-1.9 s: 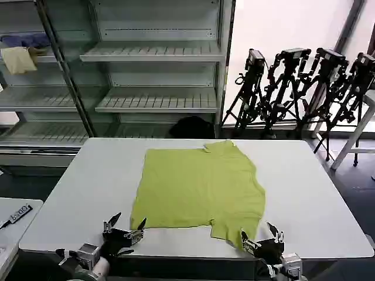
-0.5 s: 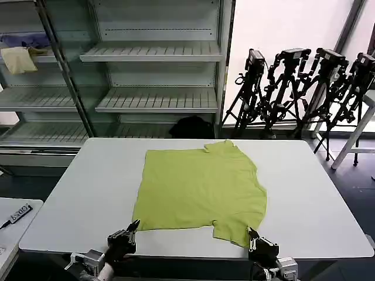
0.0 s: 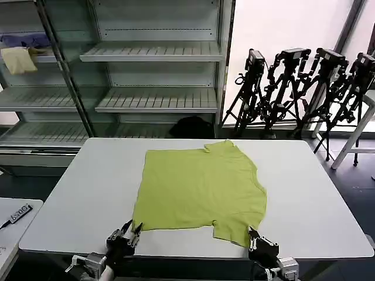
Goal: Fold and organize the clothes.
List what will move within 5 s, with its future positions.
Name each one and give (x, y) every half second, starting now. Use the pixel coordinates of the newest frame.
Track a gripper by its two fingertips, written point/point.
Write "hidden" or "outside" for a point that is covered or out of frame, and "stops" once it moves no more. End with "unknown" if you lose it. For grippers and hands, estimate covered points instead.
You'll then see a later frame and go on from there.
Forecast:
lime green T-shirt: (203, 191) (203, 191) (203, 189) (203, 185) (203, 178) (201, 175) stops
robot's left gripper: (127, 219)/(148, 225) (141, 224)/(141, 224) (142, 219)/(142, 219) (137, 206)/(137, 206) (140, 197)/(140, 197) (141, 189)/(141, 189) (141, 186)/(143, 186) (133, 181)/(152, 185) (128, 180)/(148, 184) (129, 189)/(149, 193) (137, 195)/(138, 195)
robot's right gripper: (248, 224)/(248, 224) (248, 223)/(248, 223) (250, 218)/(250, 218) (253, 204)/(253, 204) (247, 183)/(247, 183) (244, 172)/(244, 172) (240, 165)/(240, 165) (239, 167)/(259, 164) (253, 179)/(274, 176) (259, 186)/(269, 186) (262, 190)/(262, 190)

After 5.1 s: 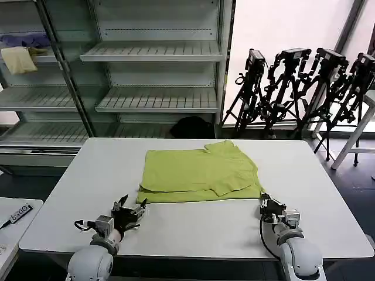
lime green T-shirt: (200, 174) (201, 175) (200, 179) (193, 194) (186, 203) stops
robot's left gripper: (138, 196)/(138, 196) (143, 200)/(143, 200) (140, 200)/(140, 200) (123, 207)/(123, 207) (114, 219)/(114, 219) (95, 213)/(118, 217) (99, 183)/(122, 186) (120, 164)/(138, 168) (126, 163)/(143, 167) (126, 165)/(142, 169) (131, 167)/(140, 169)
robot's right gripper: (262, 190)/(262, 190) (261, 190)/(261, 190) (261, 193)/(261, 193) (256, 216)/(256, 216) (244, 225)/(258, 224) (246, 212)/(270, 210) (232, 175)/(253, 173) (220, 162)/(238, 159) (215, 161)/(232, 159) (214, 163)/(231, 160) (221, 165)/(222, 165)

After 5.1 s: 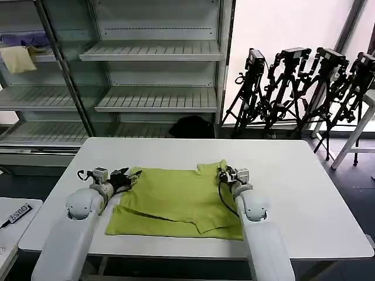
robot's left gripper: (133, 168)/(139, 169) (137, 169)/(138, 169) (135, 168)/(135, 168) (121, 166)/(137, 169) (129, 164)/(146, 168) (134, 165)/(149, 169) (144, 169)/(144, 169) (145, 169)/(145, 169) (138, 167)/(138, 167) (135, 174)/(135, 174) (136, 188)/(136, 188)
robot's right gripper: (221, 166)/(221, 166) (222, 164)/(222, 164) (222, 157)/(222, 157) (223, 158)/(223, 158) (224, 157)/(224, 157) (224, 158)/(224, 158) (224, 157)/(224, 157) (224, 158)/(224, 158) (224, 161)/(224, 161) (227, 175)/(227, 175) (231, 193)/(231, 193)

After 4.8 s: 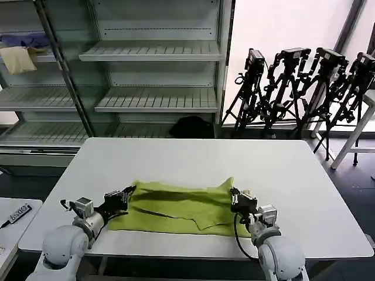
lime green T-shirt: (182, 210) (184, 213) (185, 215) (186, 216) (187, 217) (188, 217) (189, 217) (188, 216) (157, 213) (115, 206) (127, 206)
dark red garment: hidden hidden hidden hidden hidden hidden hidden hidden (4, 32) (13, 40) (15, 42)
robot's left gripper: (135, 185)/(135, 185) (133, 190)/(133, 190) (126, 190)/(142, 197) (123, 185)/(142, 192) (115, 192)/(135, 196) (125, 199)/(132, 199) (129, 205)/(130, 205) (129, 205)/(129, 205) (101, 197)/(101, 197) (51, 178)/(51, 178) (104, 178)/(104, 178)
robot's right gripper: (229, 186)/(229, 186) (232, 199)/(232, 199) (223, 206)/(243, 201) (231, 197)/(251, 193) (248, 175)/(269, 173) (257, 169)/(278, 168) (260, 167)/(281, 166) (263, 167)/(285, 167) (263, 166)/(284, 166) (264, 168)/(285, 169) (265, 172)/(286, 172)

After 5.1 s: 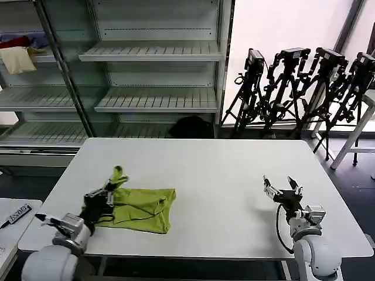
lime green T-shirt: (132, 207) (136, 208) (140, 209) (141, 210) (141, 210) (141, 210) (141, 210) (141, 210) (141, 210) (141, 209) (131, 207)
robot's left gripper: (117, 179)/(117, 179) (154, 191)/(154, 191) (156, 192)/(176, 201) (167, 199)/(186, 207) (173, 204)/(193, 210) (147, 185)/(167, 189) (102, 189)/(122, 190) (99, 196)/(119, 197) (114, 200)/(122, 200) (119, 203)/(119, 203) (110, 196)/(110, 196)

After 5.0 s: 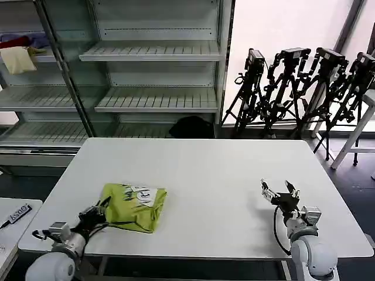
lime green T-shirt: (131, 207) (91, 194) (88, 190) (135, 201) (150, 202) (151, 203) (151, 203) (152, 202) (162, 200) (185, 196) (203, 191)
robot's left gripper: (110, 196)/(110, 196) (51, 169)/(51, 169) (99, 179)/(99, 179) (164, 196)/(167, 198) (170, 186)/(189, 196) (146, 165)/(166, 172) (93, 168)/(115, 170) (78, 186)/(101, 186) (74, 193)/(97, 192) (78, 195)/(100, 194) (83, 197)/(105, 196)
robot's right gripper: (263, 176)/(284, 176) (262, 176)/(282, 177) (266, 181)/(287, 182) (263, 183)/(284, 184) (237, 180)/(257, 180) (193, 188)/(212, 186) (173, 198)/(182, 198) (178, 201)/(178, 201) (186, 198)/(186, 198) (217, 190)/(217, 190) (221, 182)/(240, 182)

